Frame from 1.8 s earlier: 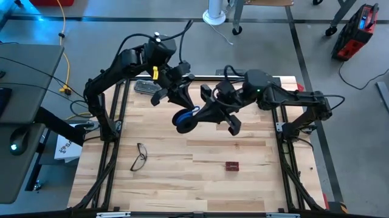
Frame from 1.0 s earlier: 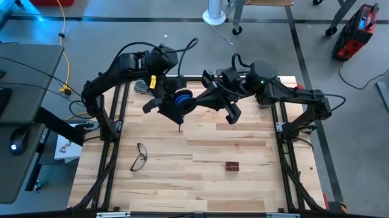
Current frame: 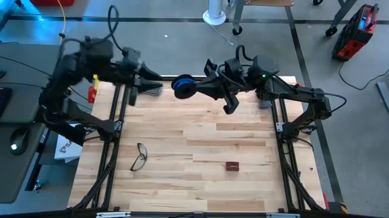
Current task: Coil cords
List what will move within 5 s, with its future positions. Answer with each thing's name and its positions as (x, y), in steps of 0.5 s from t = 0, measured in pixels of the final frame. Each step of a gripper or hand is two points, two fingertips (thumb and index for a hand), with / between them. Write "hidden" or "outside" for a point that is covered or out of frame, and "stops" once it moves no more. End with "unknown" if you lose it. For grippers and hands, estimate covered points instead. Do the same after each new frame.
black spool of blue cord: (184, 87) (185, 81) (185, 78) (185, 77) (186, 76) (186, 76) (188, 75) (193, 70) (197, 65) stops
robot's left gripper: (164, 80)/(164, 86) (199, 84)/(198, 88) (213, 86)/(212, 91) (211, 78)/(211, 84) (215, 82)/(214, 89) (216, 86)/(216, 87) (216, 90)/(216, 90) (206, 103)/(206, 104) (189, 109)/(189, 109) (210, 88)/(210, 90) (219, 82)/(217, 89)
robot's right gripper: (194, 89)/(194, 89) (196, 81)/(196, 81) (195, 79)/(195, 79) (195, 78)/(195, 78) (196, 77)/(196, 77) (196, 77)/(196, 77) (198, 77)/(198, 77) (202, 74)/(202, 74) (207, 68)/(207, 68) stops

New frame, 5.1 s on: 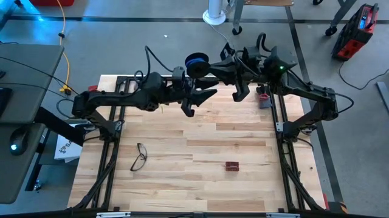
black spool of blue cord: (198, 65) (198, 64) (199, 64) (201, 65) (203, 68) (205, 71) (205, 74) (204, 76) (199, 77) (198, 74) (189, 74)
robot's left gripper: (219, 82)/(218, 89) (233, 80)/(232, 88) (227, 76)/(227, 82) (222, 88)/(222, 88) (198, 95)/(198, 95) (186, 99)/(186, 99) (187, 97)/(187, 99) (181, 82)/(181, 88) (191, 76)/(191, 83) (192, 78)/(192, 78) (179, 76)/(179, 76)
robot's right gripper: (207, 68)/(207, 68) (208, 67)/(208, 67) (210, 67)/(210, 67) (213, 65)/(213, 65) (216, 67)/(216, 67) (212, 75)/(212, 75) (212, 76)/(212, 76) (212, 78)/(212, 78) (206, 80)/(206, 80) (206, 77)/(206, 77) (202, 79)/(201, 76)

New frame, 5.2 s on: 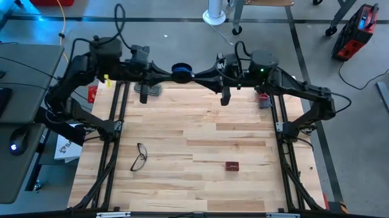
black spool of blue cord: (182, 73) (171, 74) (174, 81) (171, 86) (174, 87) (174, 85) (178, 79) (183, 82) (185, 81) (182, 76) (178, 71)
robot's left gripper: (173, 77)/(173, 77) (162, 77)/(162, 77) (165, 84)/(165, 84) (162, 89)/(162, 89) (165, 89)/(165, 89) (165, 87)/(165, 87) (169, 80)/(169, 80) (180, 81)/(180, 81) (179, 82)/(179, 82) (177, 80)/(177, 80) (174, 73)/(174, 73)
robot's right gripper: (196, 81)/(196, 77) (192, 80)/(192, 76) (192, 79)/(192, 74) (192, 84)/(192, 80) (193, 89)/(193, 84) (193, 89)/(193, 87) (192, 91)/(192, 90) (188, 93)/(188, 93) (187, 93)/(187, 91) (188, 97)/(187, 91) (193, 98)/(192, 92)

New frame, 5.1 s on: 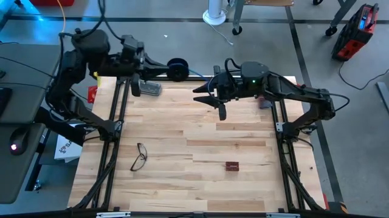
black spool of blue cord: (177, 70) (180, 75) (187, 86) (197, 91) (197, 92) (196, 93) (202, 106) (202, 121) (200, 129) (197, 133) (196, 133)
robot's left gripper: (171, 70)/(171, 70) (163, 67)/(163, 67) (180, 84)/(180, 84) (191, 89)/(191, 89) (191, 92)/(191, 92) (190, 90)/(190, 90) (178, 88)/(178, 90) (174, 111)/(175, 113) (181, 127)/(182, 129) (181, 136)/(182, 138) (182, 136)/(183, 138)
robot's right gripper: (194, 99)/(194, 93) (200, 98)/(200, 91) (209, 91)/(209, 84) (205, 94)/(205, 89) (203, 93)/(203, 88) (202, 95)/(202, 95) (204, 103)/(204, 103) (203, 120)/(203, 120) (203, 124)/(203, 124) (199, 131)/(199, 131) (199, 130)/(200, 131)

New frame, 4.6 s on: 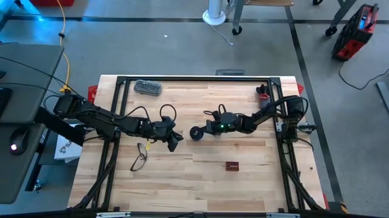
robot's left gripper: (181, 136)/(182, 138) (182, 136)/(183, 138) (181, 136)/(182, 138) (173, 122)/(174, 123) (170, 120)/(170, 120) (167, 120)/(167, 120) (165, 120)/(165, 120) (165, 121)/(165, 121) (158, 117)/(158, 117) (153, 115)/(153, 115) (152, 114)/(152, 114)
robot's right gripper: (199, 130)/(199, 130) (199, 131)/(200, 131) (200, 134)/(201, 134) (211, 129)/(212, 128) (231, 100)/(231, 100) (232, 116)/(232, 116) (237, 126)/(237, 126) (239, 128)/(239, 128) (242, 120)/(242, 120) stops

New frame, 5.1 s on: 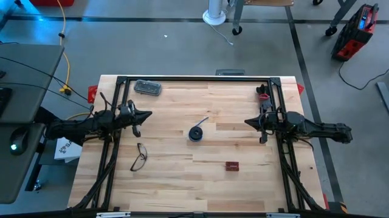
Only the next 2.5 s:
human hand: outside outside (1, 161)/(14, 148) (3, 147)/(15, 131) stops

